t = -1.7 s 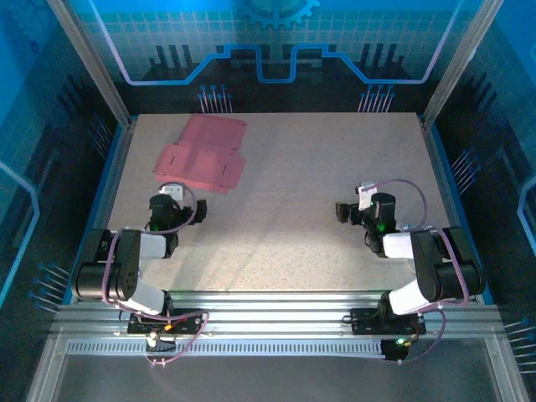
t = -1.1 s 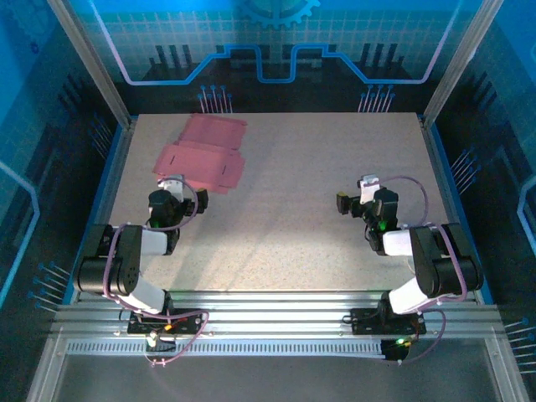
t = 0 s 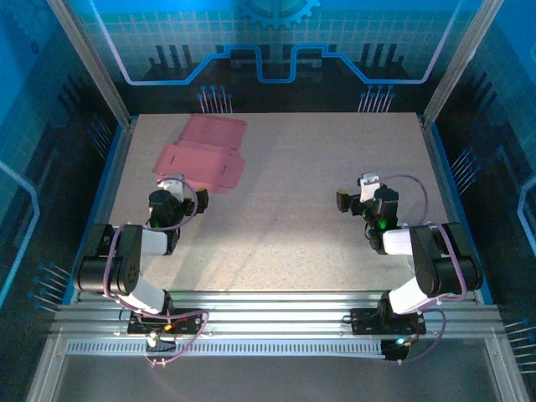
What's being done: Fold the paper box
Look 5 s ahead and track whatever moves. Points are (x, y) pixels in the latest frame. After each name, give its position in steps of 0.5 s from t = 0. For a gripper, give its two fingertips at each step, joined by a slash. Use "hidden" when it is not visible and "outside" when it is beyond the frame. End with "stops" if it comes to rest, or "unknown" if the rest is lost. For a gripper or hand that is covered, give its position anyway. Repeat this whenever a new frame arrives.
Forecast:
pink and white flat paper box: (204, 155) (204, 155) (204, 155) (204, 155) (204, 155) (204, 155) (204, 155) (216, 164) (242, 187) (260, 201) (260, 201)
robot's left gripper: (175, 189)/(202, 189) (175, 189)/(202, 189) (174, 185)/(201, 186) (175, 175)/(203, 170) (184, 171)/(211, 162) (199, 170)/(224, 161) (209, 172)/(233, 164) (222, 182)/(246, 172) (258, 211)/(283, 202) (276, 221)/(302, 213) (234, 207)/(259, 197)
robot's right gripper: (342, 191)/(369, 186) (342, 191)/(369, 186) (346, 189)/(374, 184) (351, 174)/(381, 173) (345, 197)/(372, 199) (341, 209)/(367, 211) (336, 211)/(360, 214) (329, 215)/(353, 217) (330, 216)/(355, 218) (330, 218)/(354, 219) (302, 233)/(326, 230)

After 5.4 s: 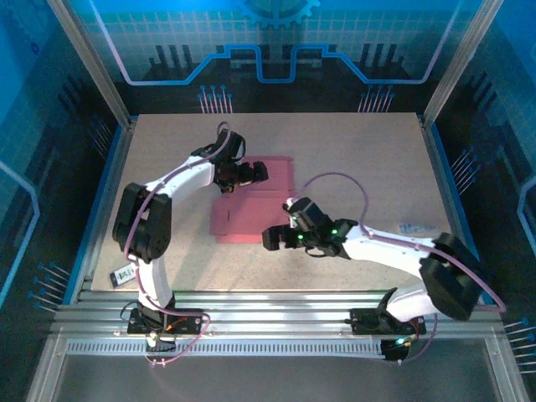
pink and white flat paper box: (260, 201) (259, 205) (259, 209) (261, 214) (263, 219) (266, 222) (270, 220) stops
robot's left gripper: (238, 186)/(263, 179) (243, 186)/(268, 180) (237, 200)/(261, 190) (243, 218)/(264, 204) (235, 190)/(258, 180) (233, 199)/(257, 192) (230, 218)/(253, 207) (243, 229)/(266, 218) (224, 210)/(248, 200) (224, 216)/(249, 207) (234, 233)/(259, 225)
robot's right gripper: (267, 238)/(292, 233) (251, 234)/(277, 232) (268, 232)/(294, 233) (289, 216)/(314, 219) (271, 240)/(295, 234) (265, 256)/(289, 251) (284, 223)/(310, 226) (289, 205)/(314, 207) (288, 229)/(311, 228) (280, 246)/(305, 247) (296, 224)/(320, 231)

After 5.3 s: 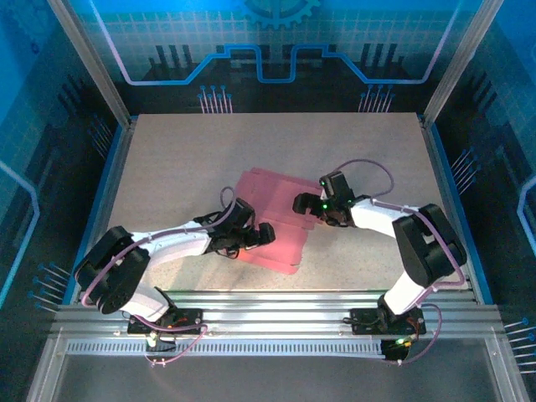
pink and white flat paper box: (272, 219) (271, 219) (271, 220) (273, 225) (278, 230) (278, 230) (277, 230) (276, 230) (276, 229) (271, 225) (229, 208)
robot's left gripper: (245, 246)/(270, 238) (240, 231)/(266, 222) (236, 234)/(262, 226) (242, 250)/(266, 241) (228, 240)/(253, 229) (226, 213)/(252, 206) (226, 206)/(249, 203) (228, 206)/(242, 203) (236, 205)/(243, 204) (237, 198)/(238, 198) (195, 183)/(196, 182)
robot's right gripper: (297, 206)/(321, 213) (290, 207)/(314, 211) (274, 241)/(297, 241) (281, 244)/(306, 244) (286, 242)/(310, 241) (284, 253)/(308, 250) (281, 257)/(305, 254) (280, 256)/(304, 253) (279, 256)/(303, 253) (278, 254)/(303, 251) (284, 245)/(309, 240)

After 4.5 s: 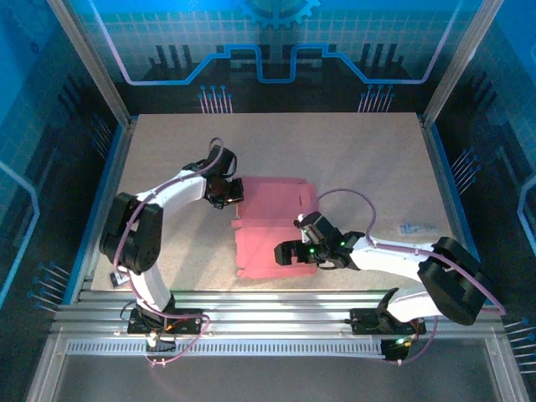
pink and white flat paper box: (274, 226) (233, 209) (179, 203) (187, 221) (222, 228) (253, 224) stops
robot's left gripper: (238, 199)/(240, 199) (201, 184)/(202, 184) (155, 168)/(158, 167) (187, 180)/(190, 180) (247, 185)/(252, 184) (283, 178)/(302, 173) (257, 190)/(282, 184) (217, 217)/(242, 205) (201, 201)/(226, 190) (201, 192)/(222, 185) (201, 195)/(221, 191)
robot's right gripper: (278, 255)/(303, 251) (282, 246)/(307, 241) (300, 238)/(325, 236) (305, 238)/(330, 237) (309, 240)/(334, 240) (313, 242)/(338, 241) (308, 245)/(332, 241) (287, 249)/(308, 243) (269, 249)/(291, 243) (257, 244)/(280, 242) (258, 247)/(282, 247)

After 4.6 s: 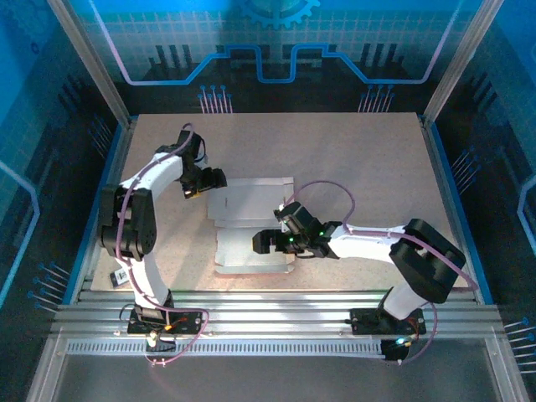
pink and white flat paper box: (253, 224) (254, 224) (255, 224) (258, 226) (260, 227) (260, 226) (260, 226) (259, 225) (260, 226) (262, 229) (261, 234)
robot's left gripper: (200, 193)/(222, 187) (203, 197)/(220, 193) (213, 196)/(218, 195) (213, 196)/(218, 195) (211, 214)/(228, 208) (218, 225)/(236, 220) (220, 226)/(238, 222) (227, 222)/(244, 218) (236, 222)/(251, 218) (239, 228)/(254, 225) (237, 233)/(254, 229)
robot's right gripper: (256, 244)/(280, 244) (258, 247)/(282, 247) (258, 246)/(282, 247) (264, 248)/(288, 248) (265, 247)/(290, 245) (270, 255)/(294, 253) (269, 255)/(294, 252) (268, 254)/(293, 252) (268, 254)/(292, 251) (271, 256)/(295, 253) (267, 257)/(291, 253)

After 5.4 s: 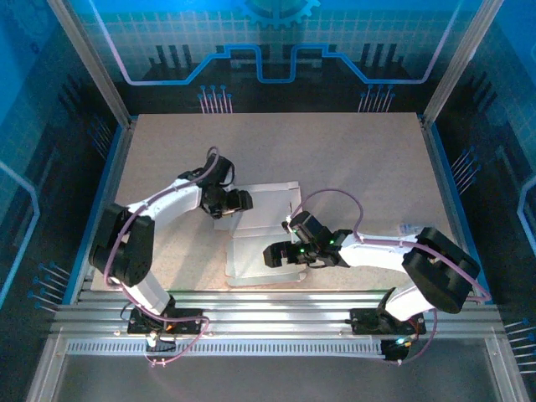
robot's left gripper: (231, 213)/(248, 208) (222, 193)/(240, 189) (218, 190)/(236, 187) (221, 189)/(239, 185) (227, 186)/(244, 182) (236, 185)/(252, 182) (239, 187)/(254, 184) (238, 183)/(253, 180) (215, 181)/(229, 179) (220, 197)/(230, 195) (215, 198)/(224, 197)

